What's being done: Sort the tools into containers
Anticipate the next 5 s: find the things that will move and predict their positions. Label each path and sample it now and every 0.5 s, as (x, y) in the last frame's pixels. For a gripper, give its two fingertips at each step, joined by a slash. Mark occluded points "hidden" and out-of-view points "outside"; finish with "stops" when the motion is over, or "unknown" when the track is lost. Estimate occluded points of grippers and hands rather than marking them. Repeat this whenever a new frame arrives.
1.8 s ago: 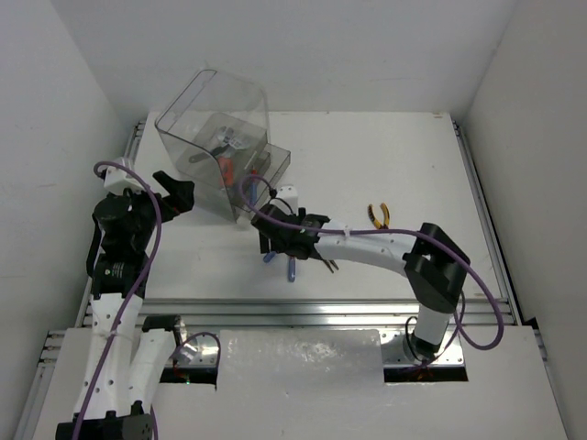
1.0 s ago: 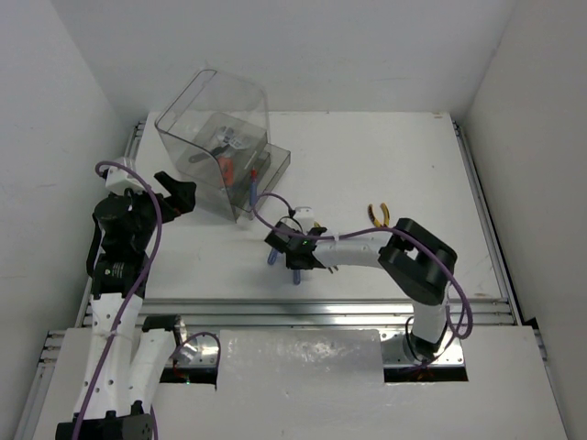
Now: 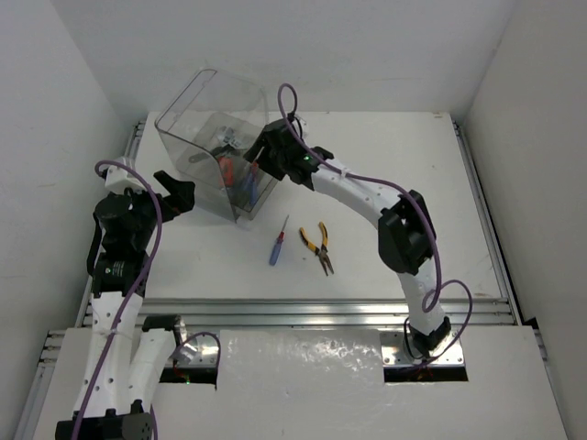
blue and red screwdriver: (249, 177) (243, 185) (242, 187) (244, 187) (244, 187) (244, 187) (246, 187) (235, 181) hidden hidden hidden
blue and red screwdriver: (279, 241) (279, 241) (284, 243) (292, 246) (281, 189) (266, 185) (266, 185) (248, 179) hidden hidden hidden
clear plastic drawer: (256, 180) (256, 180) (256, 180) (256, 180) (256, 180) (256, 180) (256, 180) (240, 172) (233, 169) stops
robot's right gripper: (248, 154)/(263, 165) (270, 199)/(295, 207) (273, 237)/(291, 239) (293, 247)/(294, 247) (281, 185)/(283, 186) (259, 169)/(273, 177) (282, 180)/(282, 180) (261, 176)/(261, 176) (258, 175)/(260, 176) (254, 173)/(257, 177) (254, 173)/(255, 173)

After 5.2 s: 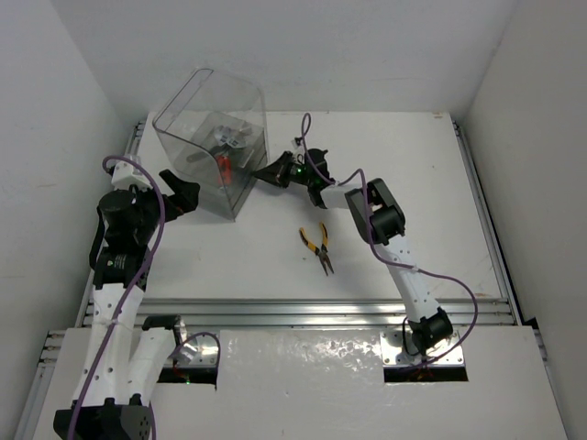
clear plastic drawer: (236, 179) (253, 186) (261, 190) stops
yellow-handled long-nose pliers: (318, 248) (318, 248) (318, 248) (318, 248) (316, 249) (306, 244) (280, 218) (261, 191) (261, 196) stops
yellow-handled pliers: (382, 226) (382, 226) (382, 226) (382, 226) (382, 226) (382, 226) (382, 226) hidden (382, 226) (383, 226) (367, 222)
robot's right gripper: (255, 174)/(255, 174) (286, 183)/(287, 185) (289, 191)/(310, 194) (324, 260)/(347, 253) (322, 259)/(326, 257) (312, 263)/(315, 262) (275, 227)/(278, 227) (249, 191)/(262, 198) (300, 183)/(322, 182) (370, 231)/(392, 228) (381, 240)/(382, 239)

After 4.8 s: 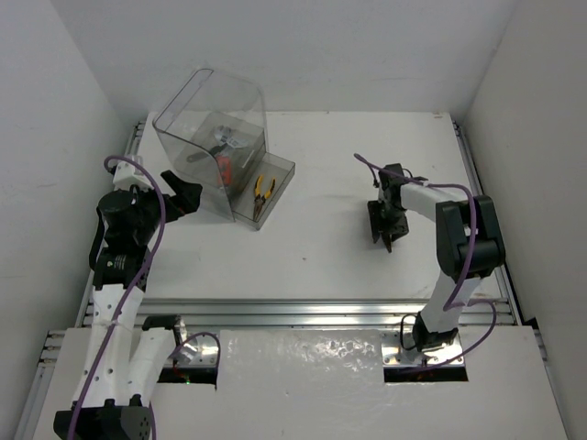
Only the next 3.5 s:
clear plastic drawer: (261, 190) (261, 190) (261, 190) (261, 190) (260, 189) (242, 182) (234, 178) (234, 178)
yellow-handled long-nose pliers: (261, 196) (261, 196) (261, 196) (264, 198) (264, 198) (246, 191) hidden hidden
yellow-handled pliers: (383, 226) (345, 216) (278, 179) (260, 188) (256, 190) (241, 184) hidden hidden
robot's left gripper: (171, 194)/(200, 186) (172, 194)/(200, 186) (170, 194)/(198, 185) (170, 195)/(198, 185) (170, 195)/(198, 185) (170, 195)/(199, 185) (170, 195)/(199, 185) (151, 195)/(181, 181)
robot's right gripper: (376, 241)/(390, 240) (345, 230)/(346, 231) (275, 193)/(277, 194) (263, 180)/(281, 189) (287, 197)/(287, 197) (262, 182)/(262, 182) (252, 181)/(252, 181) (299, 180)/(321, 187)

